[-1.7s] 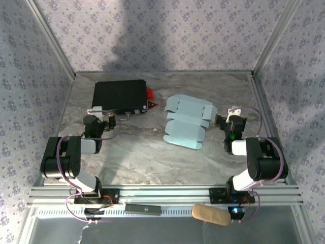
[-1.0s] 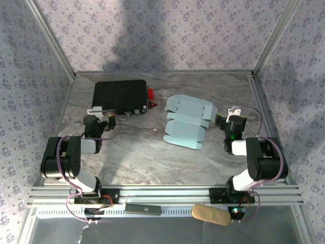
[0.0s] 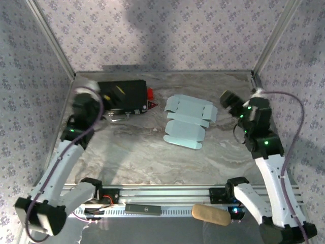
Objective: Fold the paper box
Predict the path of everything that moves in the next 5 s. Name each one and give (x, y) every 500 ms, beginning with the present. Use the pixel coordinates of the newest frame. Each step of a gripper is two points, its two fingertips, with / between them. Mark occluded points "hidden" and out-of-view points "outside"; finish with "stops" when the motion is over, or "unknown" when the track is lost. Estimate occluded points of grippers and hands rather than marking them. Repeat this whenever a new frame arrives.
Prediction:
robot's left gripper: (108, 97)/(119, 90) (159, 148)/(167, 144) (172, 145)/(178, 139) (175, 144)/(180, 139) (175, 145)/(179, 140) (173, 147)/(177, 139) (175, 142)/(179, 136) (173, 140)/(173, 139) (171, 137)/(171, 137) (167, 135)/(167, 135) (167, 135)/(167, 135)
robot's right gripper: (226, 94)/(240, 103) (191, 130)/(202, 135) (189, 123)/(198, 129) (189, 124)/(197, 130) (189, 124)/(197, 129) (190, 122)/(199, 128) (190, 122)/(199, 128) (190, 123)/(199, 129) (197, 118)/(205, 124) (191, 125)/(200, 129) (184, 143)/(190, 154)

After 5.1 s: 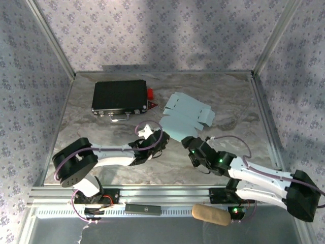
light blue paper box: (185, 117) (188, 117) (185, 118) (182, 118) (179, 118) (179, 117) (184, 113) (182, 107) (177, 98) (170, 86) (168, 83)
robot's left gripper: (167, 135)/(167, 135) (168, 134)/(168, 134) (164, 139)/(170, 133) (170, 139)/(177, 132) (166, 142)/(172, 134) (171, 134)/(172, 132) (178, 115)/(179, 115) (166, 102)/(166, 102) (167, 101)/(167, 101) (159, 86)/(159, 85) (154, 79)/(154, 79)
robot's right gripper: (184, 142)/(190, 154) (181, 136)/(182, 147) (182, 137)/(182, 137) (183, 139)/(183, 139) (183, 137)/(183, 137) (181, 138)/(181, 138) (200, 107)/(206, 120) (218, 104)/(223, 118) (212, 114)/(215, 128) (212, 102)/(206, 118) (203, 92)/(193, 107)

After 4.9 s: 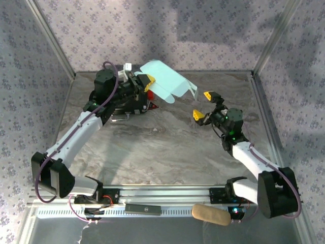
light blue paper box: (167, 81) (170, 88) (173, 94) (180, 101) (188, 111) (190, 118) (191, 118) (185, 118) (180, 119) (170, 118) (164, 117)
robot's left gripper: (154, 80)/(154, 80) (153, 80)/(153, 80) (152, 82)/(152, 82) (136, 108)/(142, 97) (160, 109)/(176, 119) (174, 108)/(188, 124) (182, 107)/(194, 120) (188, 112)/(188, 112) (175, 111)/(175, 111) (154, 94)/(167, 104) (140, 110)/(154, 115)
robot's right gripper: (205, 94)/(195, 109) (198, 84)/(188, 97) (200, 86)/(198, 89) (206, 85)/(206, 85) (195, 89)/(196, 90) (196, 95)/(196, 95) (198, 94)/(198, 95) (198, 94)/(199, 94) (202, 83)/(208, 98) (210, 100)/(213, 114) (211, 106)/(214, 118)

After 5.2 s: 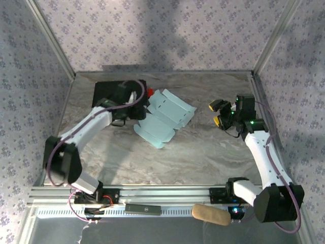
light blue paper box: (164, 117) (164, 117) (164, 117) (180, 123) (183, 124) (185, 124) (187, 124) (188, 124) (189, 124) (190, 124) (191, 127)
robot's left gripper: (128, 115)/(143, 115) (131, 124)/(144, 124) (139, 120)/(146, 120) (159, 135)/(165, 134) (149, 118)/(160, 116) (156, 115)/(165, 113) (165, 116)/(165, 116) (167, 117)/(167, 117) stops
robot's right gripper: (210, 106)/(214, 118) (206, 110)/(210, 120) (205, 111)/(210, 120) (206, 111)/(210, 120) (209, 112)/(213, 121) (209, 112)/(214, 122) (208, 113)/(213, 122) (197, 100)/(201, 113) (189, 99)/(192, 111) (192, 92)/(194, 105) (186, 94)/(188, 102)

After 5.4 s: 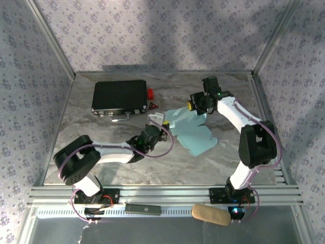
robot's left gripper: (162, 120)/(166, 122) (153, 122)/(162, 120) (146, 130)/(151, 129) (143, 135)/(151, 135) (153, 137)/(155, 138) (161, 138)/(165, 140) (166, 136)/(170, 138) (169, 131)/(174, 134) (168, 130)/(174, 132) (171, 130)/(173, 130) (169, 127)/(169, 127)
robot's right gripper: (188, 106)/(188, 106) (184, 112)/(184, 113) (182, 114)/(182, 115) (177, 114)/(177, 115) (175, 114)/(175, 114) (176, 113)/(176, 113) (177, 114)/(177, 114) (177, 114)/(177, 114) (178, 114)/(178, 115) (180, 113)/(181, 114) (178, 115)/(180, 122)

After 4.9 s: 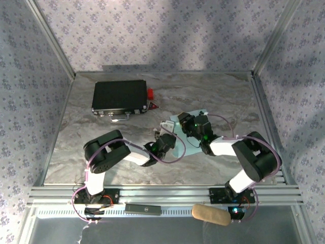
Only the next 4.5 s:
robot's left gripper: (170, 127)/(170, 127) (167, 127)/(167, 127) (166, 127)/(166, 127) (165, 127)/(165, 127) (165, 125)/(165, 125) (163, 127)/(167, 129) (160, 129)/(161, 130) (156, 122)/(157, 123) (164, 119)/(165, 120) (167, 125)/(168, 126)
robot's right gripper: (178, 115)/(180, 120) (184, 111)/(187, 120) (186, 117)/(187, 125) (185, 115)/(185, 118) (184, 114)/(184, 114) stops

